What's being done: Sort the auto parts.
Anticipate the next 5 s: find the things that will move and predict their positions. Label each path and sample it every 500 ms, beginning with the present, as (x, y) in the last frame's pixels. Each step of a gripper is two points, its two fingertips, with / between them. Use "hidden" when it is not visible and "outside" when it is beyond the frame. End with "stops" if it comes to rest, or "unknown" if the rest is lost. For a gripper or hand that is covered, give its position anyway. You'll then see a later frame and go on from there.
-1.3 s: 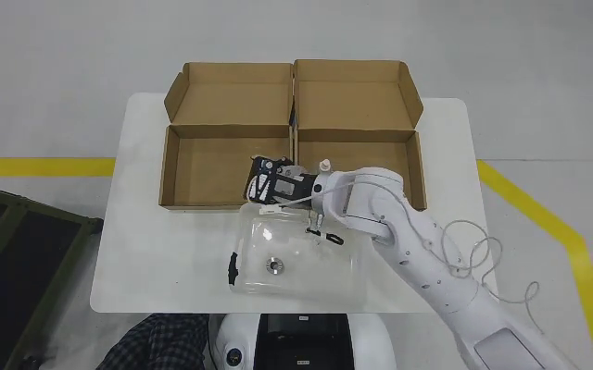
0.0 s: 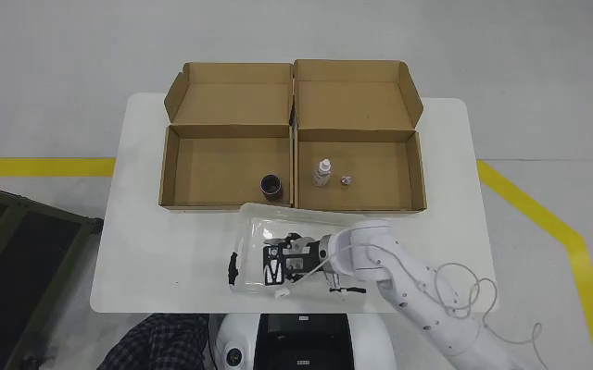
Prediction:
silver metal cylinder: hidden hidden hidden hidden hidden (246, 199) (257, 185) (263, 173) (251, 171) (240, 168) (234, 168)
robot's right gripper: (271, 281)/(269, 241) (270, 284)/(267, 252) (268, 274)/(267, 256) (257, 259)/(257, 239) (243, 236)/(245, 212) (229, 205)/(235, 178) (247, 187)/(257, 158) (253, 189)/(262, 159) (243, 186)/(251, 159) (226, 183)/(231, 161) (218, 172)/(223, 153)

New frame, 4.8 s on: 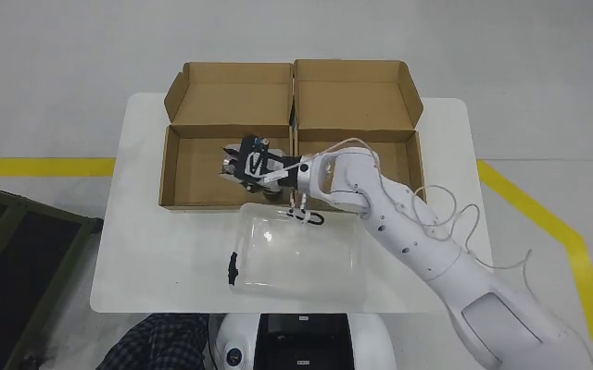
silver metal cylinder: (233, 166) (235, 171) (238, 176) (240, 177) stops
robot's right gripper: (221, 176)/(226, 156) (220, 170)/(224, 153) (226, 181)/(231, 165) (229, 187)/(234, 172) (232, 187)/(236, 172) (218, 181)/(226, 155) (219, 176)/(232, 136) (261, 176)/(297, 112) (319, 181)/(370, 131) (379, 202)/(439, 169) (407, 220)/(472, 195)

